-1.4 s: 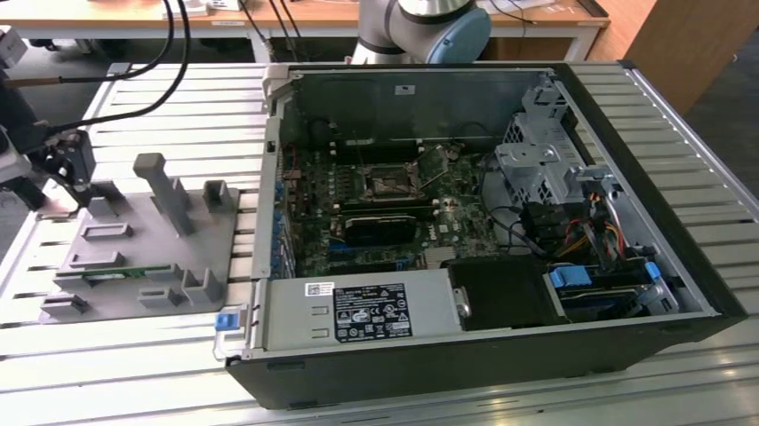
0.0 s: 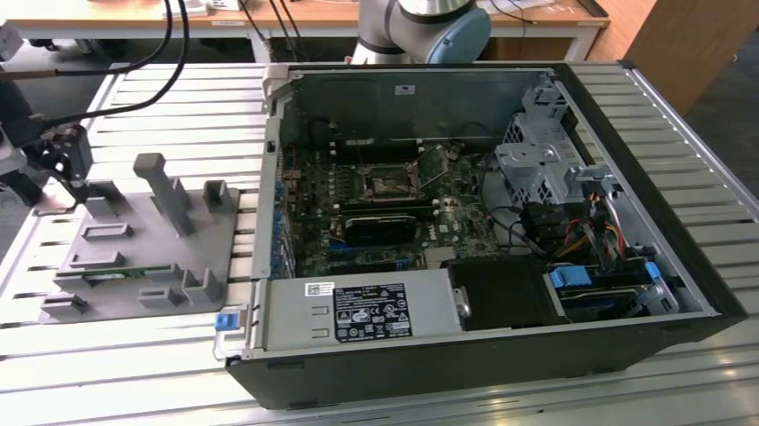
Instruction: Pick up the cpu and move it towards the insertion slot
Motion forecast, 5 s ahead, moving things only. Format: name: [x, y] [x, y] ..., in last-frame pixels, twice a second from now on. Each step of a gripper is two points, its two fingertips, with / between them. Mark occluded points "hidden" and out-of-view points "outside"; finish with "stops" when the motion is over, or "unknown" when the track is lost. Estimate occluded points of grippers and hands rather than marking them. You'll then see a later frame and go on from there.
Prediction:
square silver CPU chip: [53, 199] [52, 197] [50, 195] [49, 192] [44, 188] [40, 185] [37, 181] [33, 176] [29, 171] [25, 165] [20, 159]
black two-finger gripper: [33, 202]/[82, 198] [31, 200]/[81, 196] [29, 198]/[80, 194] [26, 195]/[77, 191] [22, 191]/[74, 187] [18, 187]/[71, 184] [14, 183]/[68, 180] [10, 178]/[64, 175] [6, 173]/[60, 169] [2, 168]/[57, 164] [0, 162]/[53, 158]

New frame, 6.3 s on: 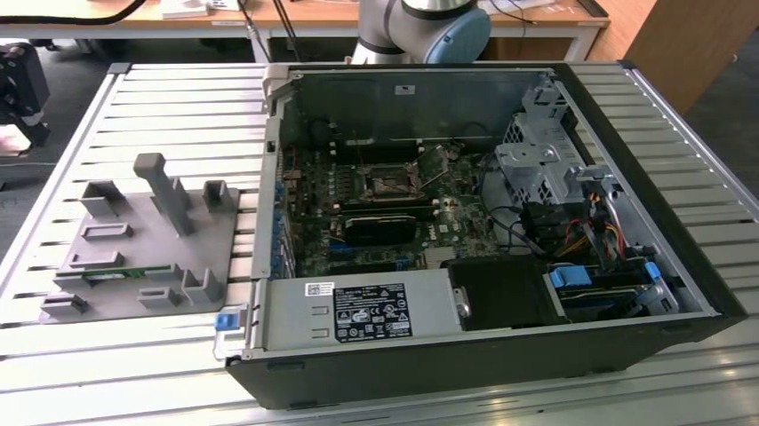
square silver CPU chip: [7, 141] [5, 135] [10, 134] [18, 134] [28, 134] [37, 133] [45, 132] [52, 131] [61, 131] [66, 130] [68, 125]
black two-finger gripper: [0, 143]/[40, 140] [0, 137]/[37, 134] [0, 136]/[42, 133] [0, 135]/[50, 133] [4, 135]/[60, 131] [12, 134]/[69, 131] [20, 134]/[77, 131] [28, 134]/[84, 131] [37, 133]/[93, 130] [42, 131]/[98, 128] [45, 126]/[100, 124]

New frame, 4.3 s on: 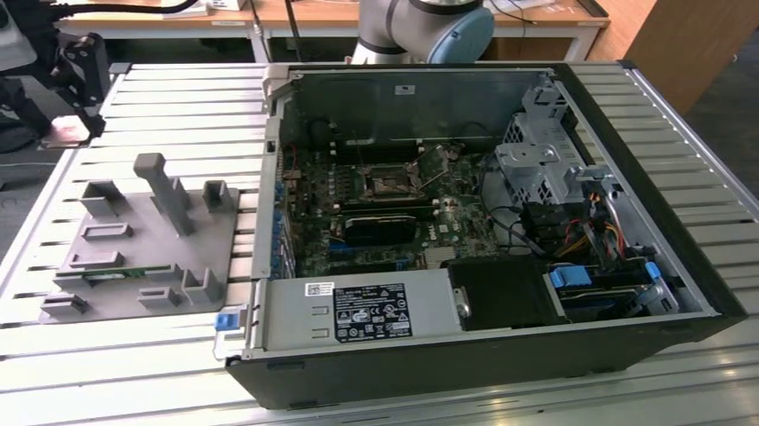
square silver CPU chip: [65, 131] [67, 127] [74, 124] [86, 123] [98, 123] [110, 122] [124, 121] [136, 120] [147, 119] [159, 118] [170, 116]
black two-finger gripper: [42, 133]/[97, 130] [44, 128]/[99, 126] [50, 125]/[106, 123] [63, 125]/[117, 122] [75, 125]/[129, 121] [88, 124]/[141, 121] [101, 123]/[154, 120] [114, 122]/[166, 120] [126, 121]/[177, 119] [137, 120]/[188, 118] [148, 119]/[199, 117]

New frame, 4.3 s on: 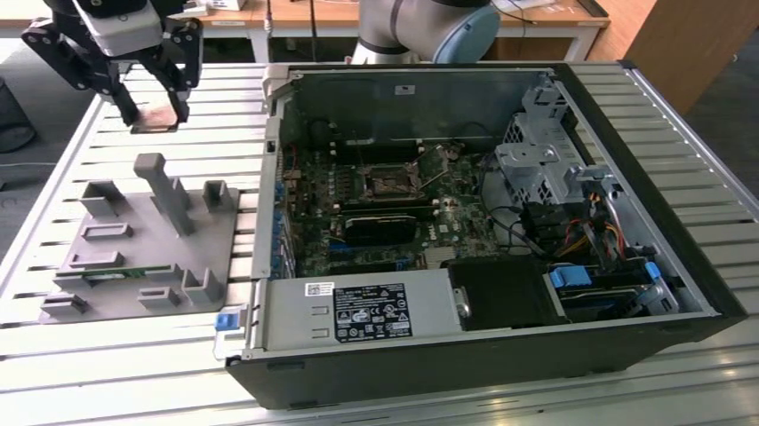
square silver CPU chip: [154, 118] [165, 117] [176, 115] [187, 114] [199, 112] [212, 110] [225, 109] [236, 106] [246, 104] [257, 102] [267, 99]
black two-finger gripper: [133, 121]/[184, 118] [144, 120]/[195, 117] [154, 118]/[205, 116] [165, 117]/[216, 115] [177, 116]/[227, 113] [189, 115]/[239, 112] [202, 114]/[251, 111] [213, 111]/[262, 109] [224, 108]/[272, 106] [235, 105]/[283, 104] [245, 103]/[293, 101]

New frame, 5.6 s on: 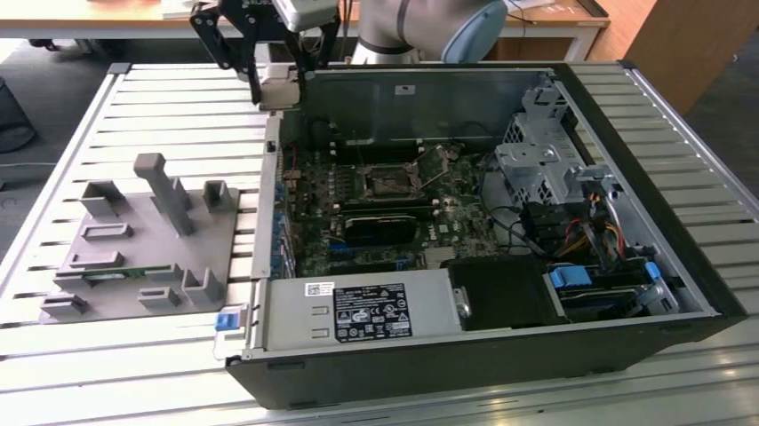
square silver CPU chip: [279, 96] [288, 94] [297, 92] [306, 90] [314, 88] [322, 86] [331, 84] [341, 83] [350, 82] [359, 82] [365, 81]
black two-finger gripper: [257, 99]/[304, 97] [266, 97]/[313, 95] [274, 95]/[321, 93] [282, 93]/[329, 91] [291, 91]/[337, 90] [300, 89]/[345, 88] [309, 87]/[354, 86] [319, 87]/[363, 86] [329, 86]/[373, 86] [338, 86]/[382, 85] [343, 85]/[386, 85]

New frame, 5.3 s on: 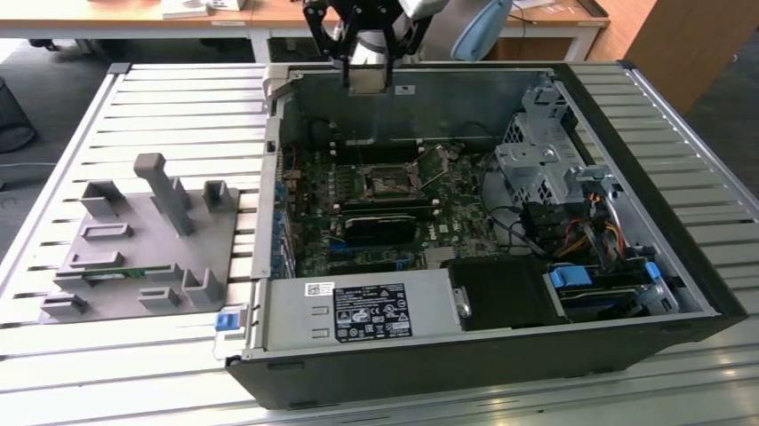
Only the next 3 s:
square silver CPU chip: [368, 80] [374, 80] [380, 80] [387, 80] [394, 80] [401, 80] [408, 80]
black two-finger gripper: [346, 84]/[389, 84] [352, 84]/[395, 83] [359, 84]/[401, 83] [366, 84]/[408, 83] [373, 84]/[415, 83] [380, 84]/[422, 83] [387, 84]/[429, 83]

